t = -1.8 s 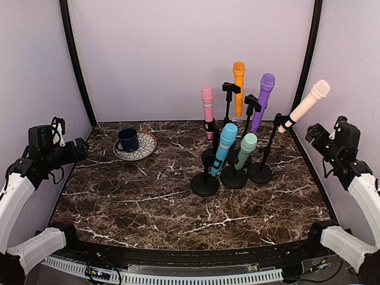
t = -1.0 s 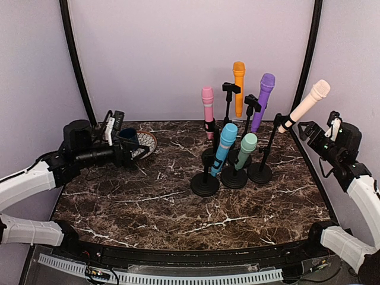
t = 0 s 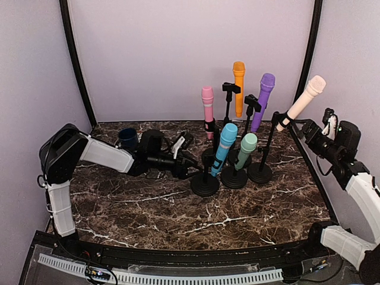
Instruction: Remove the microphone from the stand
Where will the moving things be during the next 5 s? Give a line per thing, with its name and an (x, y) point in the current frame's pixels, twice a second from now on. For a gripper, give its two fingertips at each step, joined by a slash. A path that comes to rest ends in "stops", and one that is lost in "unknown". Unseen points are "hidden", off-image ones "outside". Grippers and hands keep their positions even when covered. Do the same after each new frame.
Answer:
blue microphone: (224, 148) (225, 146) (227, 143) (226, 142) (207, 144) (182, 143) (177, 143) (174, 144) stops
black microphone stand: (206, 177) (207, 176) (208, 175) (208, 175) (191, 178) (171, 179) (166, 180) stops
robot's left gripper: (197, 164)/(202, 171) (206, 165)/(208, 170) (209, 166)/(210, 169) (211, 166)/(212, 168) (192, 168)/(194, 171) (168, 170)/(172, 171) (161, 171)/(165, 173) (158, 173)/(165, 176) (142, 166)/(160, 175) (131, 132)/(146, 139) (134, 143)/(146, 154)
robot's right gripper: (293, 122)/(305, 133) (294, 122)/(306, 134) (296, 121)/(307, 133) (300, 120)/(312, 133) (299, 139)/(312, 152) (281, 146)/(290, 155) (255, 136)/(259, 140) (224, 110)/(238, 111) (188, 108)/(212, 107) (169, 124)/(193, 121) (167, 132)/(188, 130)

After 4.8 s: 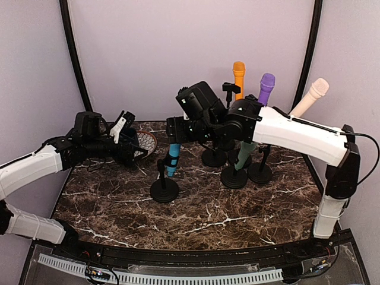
blue microphone: (175, 145) (174, 146) (173, 146) (172, 146) (173, 148) (176, 151) (177, 154) (176, 153) (178, 152) (182, 149) (183, 147)
black microphone stand: (164, 181) (164, 181) (164, 181) (164, 181) (164, 183) (165, 187) (166, 189) (165, 189) (167, 187) (169, 185) (169, 183)
robot's left gripper: (135, 142)/(147, 152) (136, 139)/(146, 153) (154, 158)/(162, 171) (157, 161)/(164, 170) (160, 164)/(163, 168) (163, 170)/(165, 174) (164, 170)/(166, 175) (163, 169)/(165, 174) (165, 169)/(166, 174) (166, 166)/(168, 171) (167, 161)/(169, 166)
robot's right gripper: (168, 131)/(190, 128) (167, 134)/(182, 132) (166, 133)/(179, 131) (165, 134)/(178, 132) (166, 135)/(179, 133) (171, 142)/(182, 139) (172, 141)/(184, 137) (173, 139)/(186, 137) (177, 140)/(189, 137) (179, 137)/(191, 134) (182, 130)/(196, 129)

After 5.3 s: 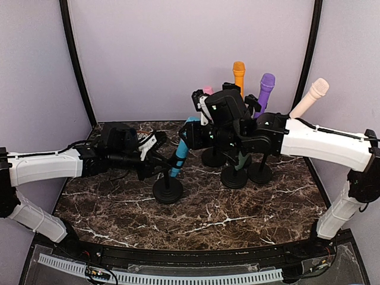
blue microphone: (183, 146) (184, 146) (187, 143) (187, 143) (187, 144) (188, 144) (191, 142) (191, 143) (193, 143) (195, 141) (195, 139)
robot's left gripper: (167, 161)/(169, 166) (167, 161)/(169, 167) (167, 158)/(170, 163) (167, 156)/(170, 161) (169, 163)/(171, 168) (169, 160)/(171, 166) (171, 159)/(174, 164) (172, 160)/(174, 165) (173, 161)/(175, 167) (174, 157)/(176, 163) (174, 157)/(176, 163)
robot's right gripper: (181, 132)/(194, 130) (182, 133)/(194, 131) (187, 129)/(199, 127) (186, 127)/(198, 126) (184, 132)/(194, 129) (187, 129)/(199, 127) (191, 126)/(204, 126) (192, 128)/(203, 127) (192, 131)/(203, 128) (198, 125)/(209, 123) (194, 126)/(205, 123)

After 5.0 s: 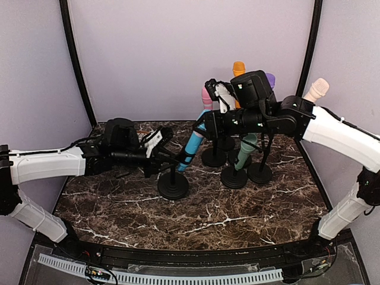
blue microphone: (195, 139) (193, 139) (193, 140) (195, 140) (196, 141) (197, 142) (199, 142) (200, 141) (201, 142) (203, 140) (211, 116)
black microphone stand: (173, 177) (174, 178) (172, 178) (171, 178) (171, 179) (173, 180) (174, 180) (175, 179) (176, 181) (179, 179) (172, 185)
robot's left gripper: (174, 157)/(176, 163) (173, 159)/(175, 164) (173, 159)/(175, 164) (173, 158)/(175, 163) (173, 160)/(175, 165) (174, 161)/(176, 167) (176, 162)/(178, 167) (177, 161)/(179, 167) (177, 163)/(179, 169) (179, 162)/(180, 168) (174, 169)/(176, 174)
robot's right gripper: (195, 125)/(206, 123) (191, 127)/(201, 123) (193, 125)/(205, 123) (197, 123)/(208, 123) (196, 128)/(205, 125) (199, 129)/(209, 126) (201, 130)/(211, 127) (203, 128)/(213, 125) (201, 132)/(210, 128) (205, 127)/(215, 123) (212, 105)/(223, 104)

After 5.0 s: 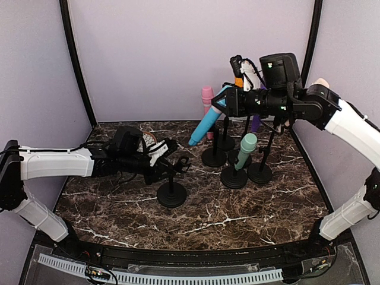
blue microphone: (211, 115) (210, 104) (212, 100) (214, 101) (214, 102) (196, 114) (184, 122) (183, 125) (182, 128) (180, 132) (150, 144)
black microphone stand: (172, 185) (172, 184) (165, 176) (159, 167) (154, 159) stops
robot's left gripper: (173, 169)/(175, 174) (172, 168)/(175, 173) (149, 149)/(153, 152) (150, 140)/(154, 143) (136, 125)/(150, 135) (180, 122)/(188, 143) (189, 138)/(199, 158) (168, 113)/(180, 134) (184, 129)/(194, 144) (185, 131)/(191, 140) (146, 143)/(153, 148)
robot's right gripper: (213, 102)/(224, 101) (214, 91)/(225, 90) (215, 87)/(225, 86) (223, 85)/(232, 85) (220, 89)/(230, 88) (191, 112)/(200, 110) (188, 110)/(196, 108) (188, 113)/(197, 111) (185, 117)/(193, 114) (184, 115)/(197, 111) (201, 104)/(219, 100)

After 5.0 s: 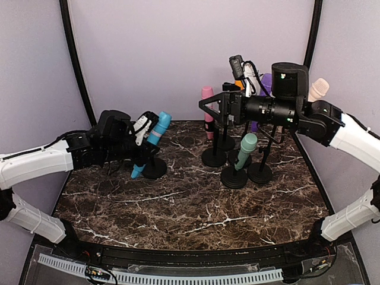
blue microphone: (151, 144) (120, 157) (95, 171) (99, 183) (101, 183) stops
mint green microphone: (245, 151) (245, 151) (245, 151) (245, 151) (245, 151) (245, 151) (245, 151) (241, 151) (233, 153) (225, 154) (210, 157)
black microphone stand: (235, 173) (235, 173) (235, 173) (235, 173) (235, 173) (235, 173) (235, 173) (230, 175) (221, 179) (213, 183) (200, 188)
robot's left gripper: (151, 143)/(158, 149) (97, 150)/(105, 150) (94, 176)/(101, 174) (97, 185)/(104, 184) (95, 185)/(106, 182) (92, 171)/(106, 167) (94, 125)/(108, 122) (103, 141)/(115, 142) (101, 147)/(114, 149) stops
robot's right gripper: (200, 104)/(218, 101) (210, 104)/(229, 102) (211, 105)/(230, 104) (217, 104)/(237, 103) (220, 105)/(239, 104) (224, 110)/(244, 109) (231, 125)/(256, 120) (233, 143)/(256, 136) (242, 143)/(254, 140) (231, 142)/(242, 137) (197, 149)/(207, 141)

